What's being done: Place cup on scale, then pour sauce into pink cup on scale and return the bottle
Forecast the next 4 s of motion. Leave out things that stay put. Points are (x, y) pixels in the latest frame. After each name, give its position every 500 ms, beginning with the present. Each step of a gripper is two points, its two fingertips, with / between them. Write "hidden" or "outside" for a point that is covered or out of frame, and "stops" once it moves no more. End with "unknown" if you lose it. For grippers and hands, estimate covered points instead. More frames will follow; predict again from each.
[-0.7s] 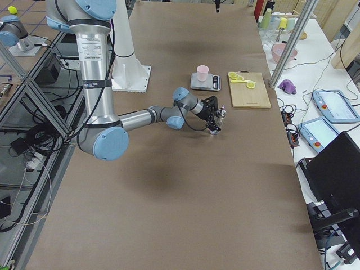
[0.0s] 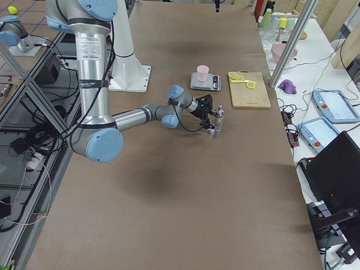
robot's left gripper: (216, 6)/(216, 14) (216, 6)/(216, 14) (216, 6)/(216, 14) (216, 6)/(216, 14) (220, 3)/(219, 10) outside outside outside outside
robot's right gripper: (213, 116)/(214, 128) (203, 116)/(203, 129) (197, 109)/(196, 124) (210, 110)/(210, 127) (219, 137)/(222, 155) (214, 161)/(216, 181) (209, 162)/(210, 181) (197, 159)/(198, 178) (193, 164)/(194, 183)

